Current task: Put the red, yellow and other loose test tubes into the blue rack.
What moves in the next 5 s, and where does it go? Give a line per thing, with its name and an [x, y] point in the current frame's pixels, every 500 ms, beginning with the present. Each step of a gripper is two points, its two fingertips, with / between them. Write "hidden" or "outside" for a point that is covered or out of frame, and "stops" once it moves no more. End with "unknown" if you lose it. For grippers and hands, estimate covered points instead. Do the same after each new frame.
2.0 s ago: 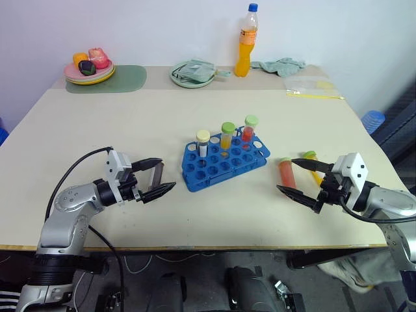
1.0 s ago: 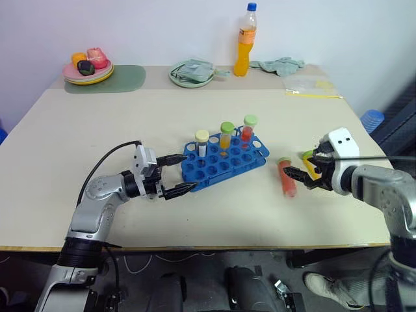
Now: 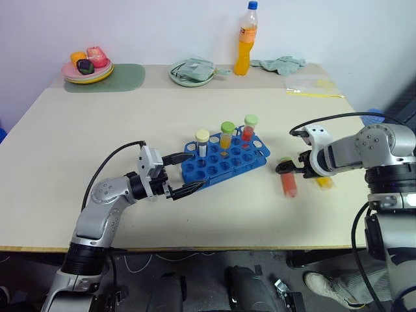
red test tube with green cap: [288, 177] [291, 177] [295, 166] [276, 155] [253, 140] [253, 132] [264, 134] [256, 134] [259, 135] [258, 141] [258, 145]
left gripper: [194, 155]/[206, 181] [194, 156]/[206, 184] [194, 154]/[207, 181] [185, 150]/[199, 176] [168, 148]/[183, 172] [162, 145]/[177, 170] [162, 144]/[177, 168] [163, 144]/[178, 169] [164, 143]/[179, 168] [162, 144]/[177, 169] [160, 148]/[175, 172]
right gripper: [276, 170]/[298, 160] [282, 174]/[293, 165] [286, 162]/[294, 159] [267, 151]/[277, 149] [244, 135]/[258, 133] [246, 126]/[262, 126] [258, 127]/[274, 127] [250, 129]/[266, 129] [253, 129]/[269, 129] [249, 132]/[269, 132] [250, 154]/[272, 141]

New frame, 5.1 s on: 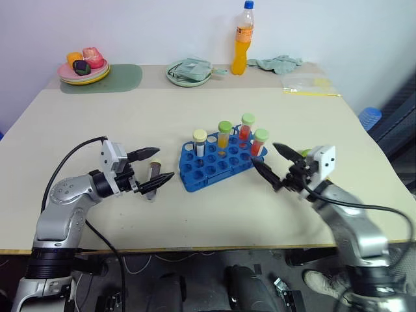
yellow test tube with green cap: [315, 168] [315, 168] [315, 168] [315, 168] [304, 169] [264, 162] [238, 133] [232, 144] [230, 145] [230, 148] [233, 155]
left gripper: [160, 150]/[175, 173] [176, 142]/[190, 167] [170, 147]/[187, 169] [167, 151]/[185, 173] [168, 147]/[186, 170] [168, 141]/[185, 165] [170, 139]/[188, 162] [170, 141]/[187, 164] [162, 151]/[178, 174] [162, 151]/[179, 174] [169, 143]/[187, 167]
right gripper: [251, 159]/[273, 144] [303, 152]/[328, 140] [304, 166]/[321, 161] [306, 173]/[317, 167] [299, 175]/[309, 169] [256, 170]/[269, 161] [228, 136]/[244, 131] [224, 146]/[238, 142] [222, 146]/[236, 142] [220, 147]/[237, 142] [221, 160]/[243, 145]

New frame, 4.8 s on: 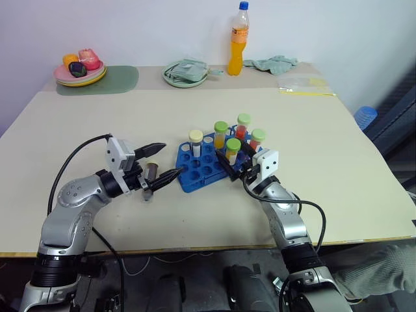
dark brown test tube with cream cap: [152, 179] [152, 179] [152, 179] [152, 179] [152, 179] [153, 175] [155, 131] [204, 147] [212, 152] [221, 157] [217, 160]
left gripper: [166, 144]/[184, 168] [173, 142]/[190, 166] [139, 149]/[162, 161] [145, 157]/[150, 164] [155, 168]/[162, 176] [155, 167]/[160, 172] [151, 128]/[162, 135] [201, 142]/[207, 157] [209, 147]/[217, 160] [217, 152]/[226, 163] [212, 147]/[225, 165]
right gripper: [215, 150]/[239, 139] [230, 174]/[250, 153] [244, 172]/[260, 145] [224, 170]/[237, 143] [224, 172]/[239, 144] [225, 172]/[240, 145] [236, 172]/[253, 148] [248, 181]/[262, 155] [253, 181]/[268, 155] [258, 181]/[274, 155] [258, 177]/[274, 152]

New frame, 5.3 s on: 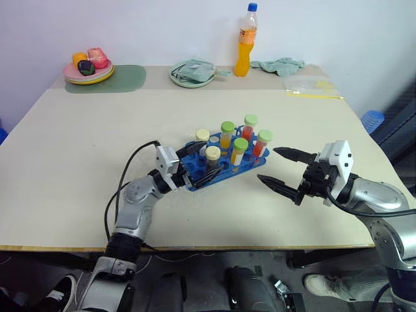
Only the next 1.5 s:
left gripper: [207, 142]/[224, 166] [166, 149]/[180, 176] [143, 153]/[157, 180] [148, 155]/[161, 181]
right gripper: [257, 175]/[273, 150] [257, 177]/[272, 151] [270, 182]/[283, 156] [276, 179]/[291, 153]

